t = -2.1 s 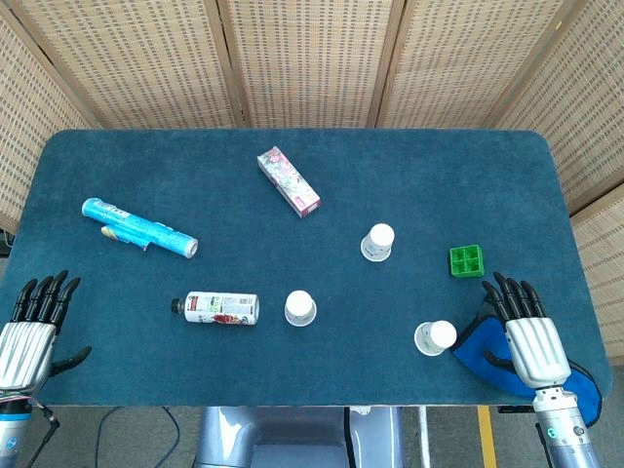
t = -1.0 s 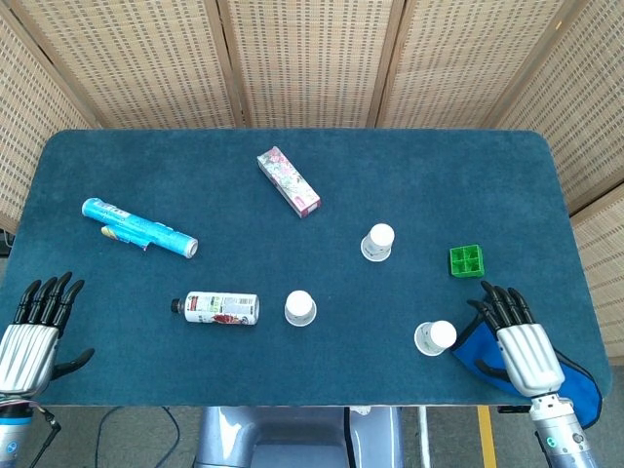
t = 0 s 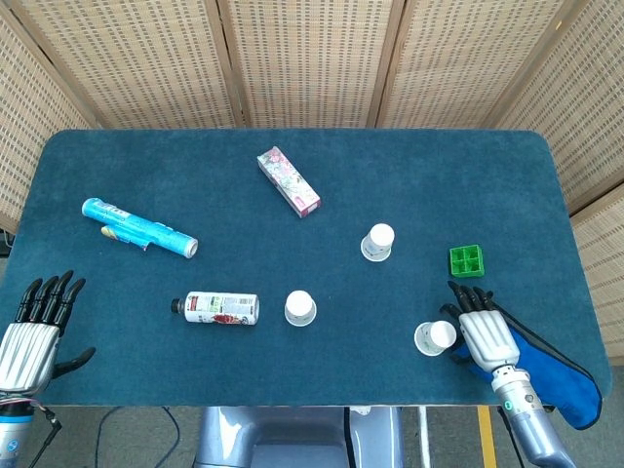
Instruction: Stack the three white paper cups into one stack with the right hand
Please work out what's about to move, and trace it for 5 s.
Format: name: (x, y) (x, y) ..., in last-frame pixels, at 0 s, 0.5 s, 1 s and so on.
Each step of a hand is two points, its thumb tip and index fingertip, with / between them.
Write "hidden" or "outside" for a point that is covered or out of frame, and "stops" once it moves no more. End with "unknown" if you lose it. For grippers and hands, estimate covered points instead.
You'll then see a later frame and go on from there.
white paper cup: (435, 337) (435, 340) (431, 332) (402, 288) (385, 256) (382, 241) (381, 233) (384, 232) (389, 236) (389, 237) (381, 243)
right robot hand: (451, 356)/(441, 310) (449, 355)/(440, 317) (446, 348)/(439, 310) (416, 305)/(410, 267) (397, 272)/(392, 235) (392, 256)/(389, 221) (393, 248)/(389, 213) (398, 248)/(392, 212) (404, 252)/(398, 215) (403, 252)/(396, 215) (403, 256)/(391, 206)

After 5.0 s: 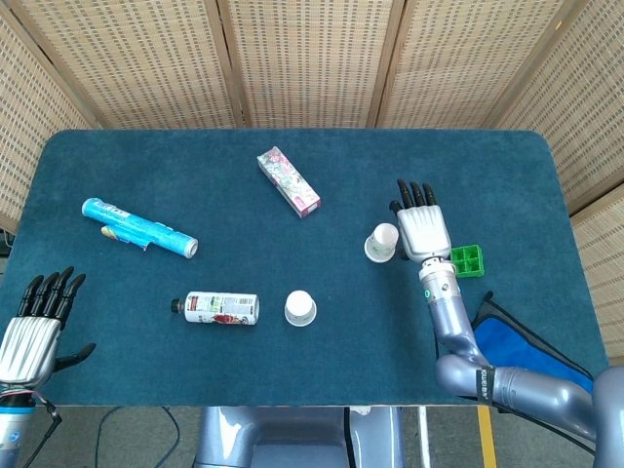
white paper cup: (300, 308) (300, 308) (300, 308) (300, 308) (300, 309) (300, 308) (316, 281) (360, 248) (383, 237) (393, 230) (383, 241)
right robot hand: (403, 256)/(391, 206) (379, 287)/(363, 241) (344, 324)/(321, 279) (315, 323)/(290, 278) (318, 322)/(296, 282) (316, 319)/(293, 281) (333, 294)/(312, 254) (374, 264)/(361, 222) (396, 254)/(387, 211) (407, 248)/(398, 206) (409, 255)/(399, 203)

